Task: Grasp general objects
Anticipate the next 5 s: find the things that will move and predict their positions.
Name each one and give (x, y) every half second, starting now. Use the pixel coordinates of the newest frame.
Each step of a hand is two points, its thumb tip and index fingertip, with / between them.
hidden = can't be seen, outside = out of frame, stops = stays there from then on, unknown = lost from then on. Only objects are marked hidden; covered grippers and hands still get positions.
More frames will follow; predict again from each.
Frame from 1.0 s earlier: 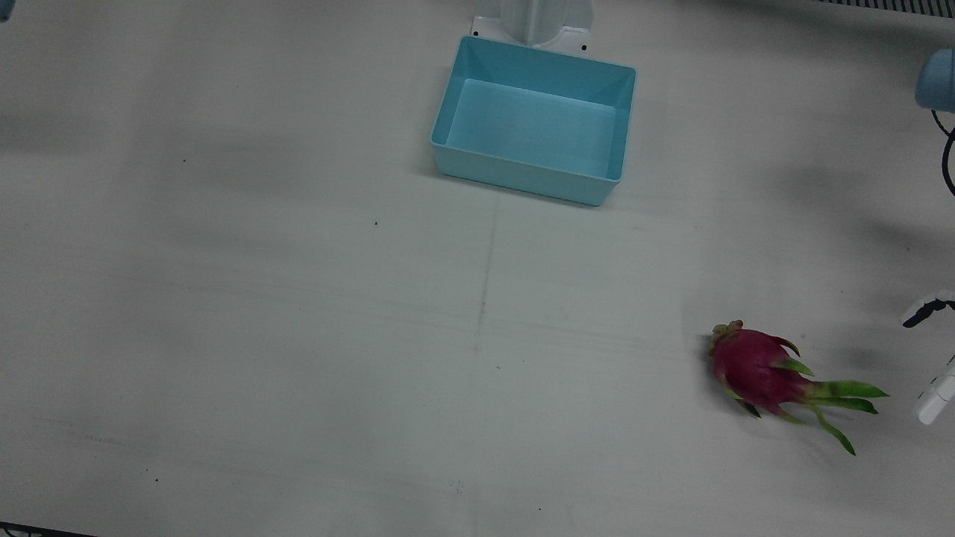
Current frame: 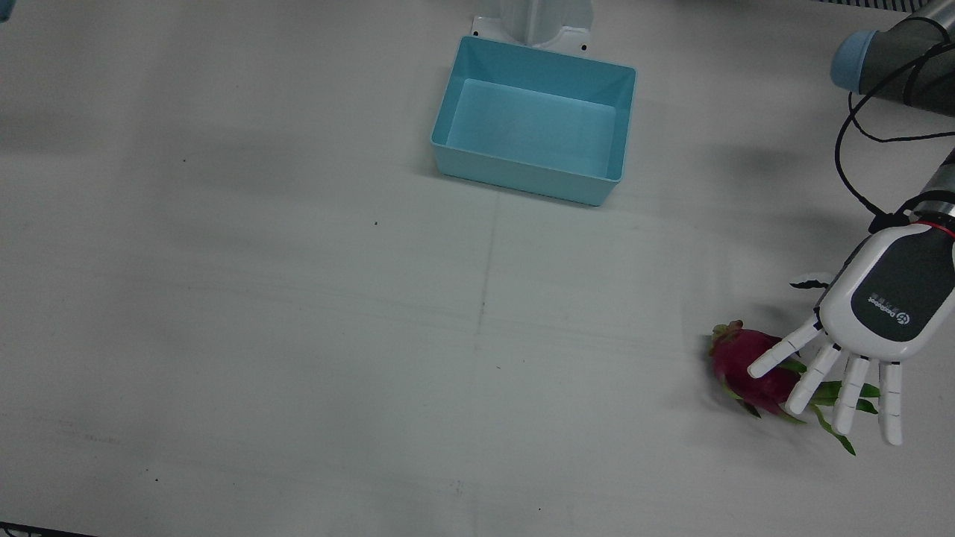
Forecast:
pink dragon fruit: (776, 377) (776, 377) (776, 377) (776, 377) (776, 377) (777, 378) (779, 378) (777, 375) (767, 360) (748, 340) (695, 292)
white five-fingered robot hand: (792, 283)/(754, 371) (764, 286)/(723, 373) (735, 289)/(692, 375) (723, 296)/(679, 383) (751, 316)/(713, 411) (764, 325)/(726, 413) (773, 332)/(734, 410) (777, 334)/(739, 404) (772, 321)/(734, 392) (758, 303)/(718, 371) (711, 256)/(660, 318)

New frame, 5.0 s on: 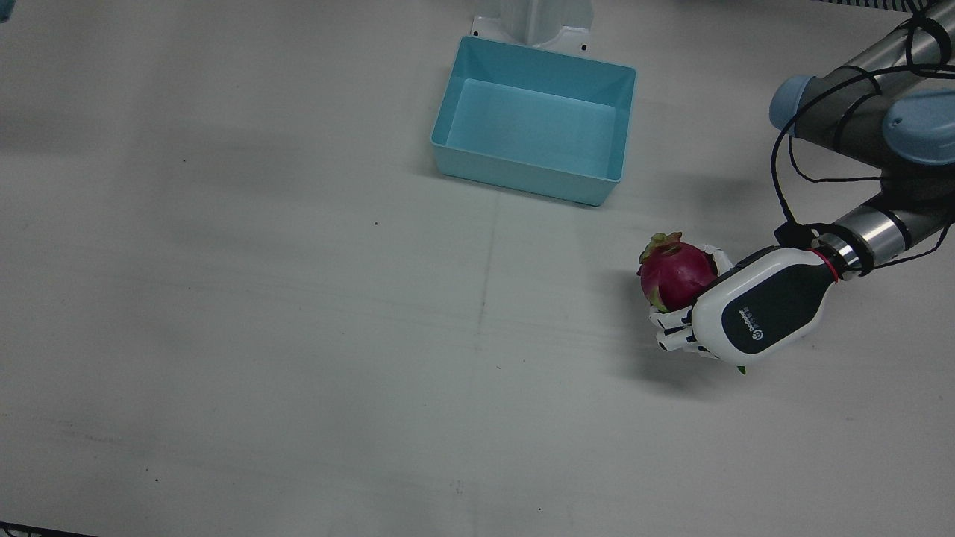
pink dragon fruit: (692, 289) (670, 227) (640, 160) (610, 92) (587, 81) (567, 101) (547, 121) (542, 127) stops
white five-fingered robot hand: (709, 254)/(657, 315) (693, 192)/(628, 246) (669, 128)/(598, 178) (644, 64)/(567, 109) (634, 35)/(542, 79) (631, 23)/(521, 70) (628, 12)/(499, 61) outside outside outside outside

